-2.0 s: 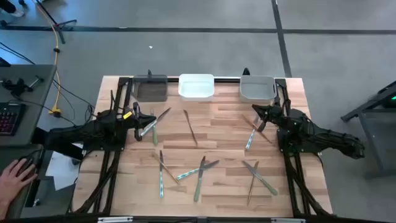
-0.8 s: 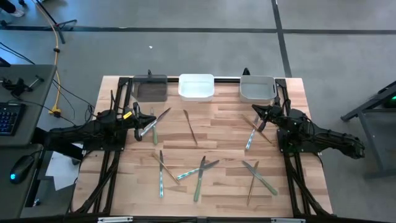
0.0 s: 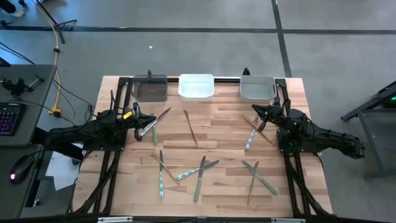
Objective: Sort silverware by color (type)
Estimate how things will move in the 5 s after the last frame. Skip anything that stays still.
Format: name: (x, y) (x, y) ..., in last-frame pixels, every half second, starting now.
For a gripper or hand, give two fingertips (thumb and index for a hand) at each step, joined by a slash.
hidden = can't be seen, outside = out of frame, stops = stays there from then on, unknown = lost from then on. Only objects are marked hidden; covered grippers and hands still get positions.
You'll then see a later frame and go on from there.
green-handled knife: (260, 178) (260, 178) (260, 178) (260, 178) (260, 178) (260, 178) (260, 178) (258, 176) (252, 173) (223, 132) (208, 95)
robot's right gripper: (252, 106)/(252, 106) (252, 105)/(252, 105) (250, 110)/(250, 110) (241, 126)/(241, 126) (247, 156)/(247, 156) (262, 185)/(266, 181) (261, 182)/(264, 178) (261, 181)/(262, 180) (254, 179)/(254, 178) (222, 137)/(222, 136) (210, 92)/(211, 91)

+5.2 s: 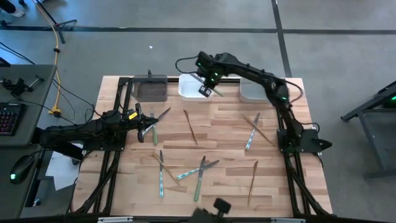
robot's right gripper: (208, 87)/(208, 87) (208, 91)/(208, 91) (203, 87)/(203, 87) (192, 94)/(192, 94) (188, 106)/(188, 106) (219, 93)/(219, 93) (221, 93)/(221, 93) (220, 94)/(220, 94) (220, 94)/(220, 94) (218, 94)/(218, 94) (216, 94)/(216, 94)

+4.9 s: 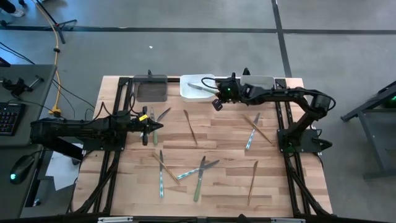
slim gold knife: (166, 168) (166, 168) (166, 168) (166, 168) (166, 168) (167, 167) (160, 163) (160, 143) (160, 116) (159, 93) (159, 91)
robot's left gripper: (163, 126)/(163, 126) (163, 130)/(163, 130) (163, 144)/(163, 144) (165, 162)/(165, 164) (169, 166)/(166, 171) (168, 168)/(167, 169) (159, 167)/(159, 167) (161, 145)/(161, 145) (161, 113)/(161, 114) (162, 93)/(162, 93) (160, 90)/(160, 91)
robot's right gripper: (216, 95)/(216, 95) (212, 103)/(212, 103) (213, 113)/(213, 113) (212, 116)/(212, 116) stops

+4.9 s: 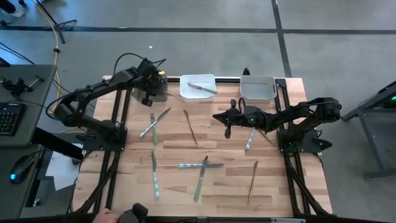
human hand: (115, 221)/(120, 213) (111, 219)/(119, 209) (116, 215)/(124, 206) (117, 215)/(126, 205) (120, 222)/(126, 216) (122, 219)/(129, 209) (126, 219)/(134, 209) (126, 220)/(135, 210) outside outside outside
robot's left gripper: (161, 91)/(161, 91) (160, 89)/(160, 90) (160, 89)/(160, 90) (160, 87)/(159, 89) (164, 89)/(164, 90) (164, 84)/(164, 84) (167, 86)/(167, 86) (167, 83)/(167, 83) (173, 98)/(173, 98) (180, 125)/(180, 125) (176, 130)/(176, 130)
robot's right gripper: (212, 117)/(212, 117) (212, 117)/(212, 117) (212, 116)/(212, 116) (212, 116)/(212, 116) (212, 116)/(212, 116) (212, 116)/(212, 116) (212, 116)/(212, 116) (212, 116)/(212, 116) (214, 118)/(214, 118) (215, 134)/(215, 134) (200, 156)/(201, 150)

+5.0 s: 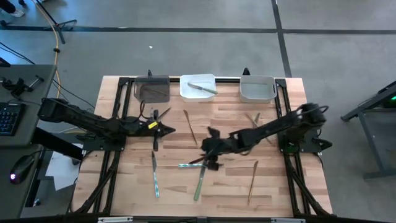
knife with blue patterned handle: (201, 165) (201, 165) (201, 165) (204, 156) (225, 125) (242, 102) (251, 92) (256, 85) stops
robot's right gripper: (200, 156)/(201, 150) (194, 170)/(194, 164) (195, 165)/(195, 163) (195, 160)/(195, 160) (215, 117)/(215, 117) (243, 81)/(243, 81) (250, 80)/(250, 80) (250, 81)/(250, 81) (252, 84)/(253, 84) (251, 80)/(253, 78) (240, 91)/(240, 91)

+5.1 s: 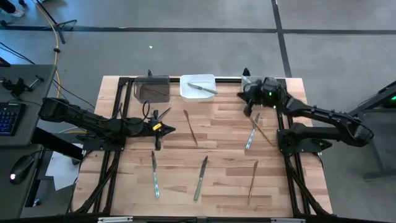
knife with blue patterned handle: (155, 122) (155, 122) (155, 122) (155, 122) (155, 122) (155, 121) (164, 122) (180, 125) (187, 124) (189, 123) (190, 124)
robot's left gripper: (176, 130)/(176, 130) (181, 136)/(181, 137) (159, 126)/(160, 130) (148, 125)/(151, 129) (145, 125)/(149, 129) (145, 126)/(147, 127) (154, 128)/(154, 129) (178, 135)/(178, 135) (184, 134)/(184, 134) stops
robot's right gripper: (236, 96)/(236, 95) (229, 113)/(229, 113) (229, 117)/(229, 117) (229, 117)/(229, 117) (229, 117)/(229, 117) (229, 117)/(229, 117) (229, 115)/(229, 115) (216, 127)/(217, 122) (193, 130)/(193, 127) (187, 129)/(186, 127) (189, 130)/(188, 128)

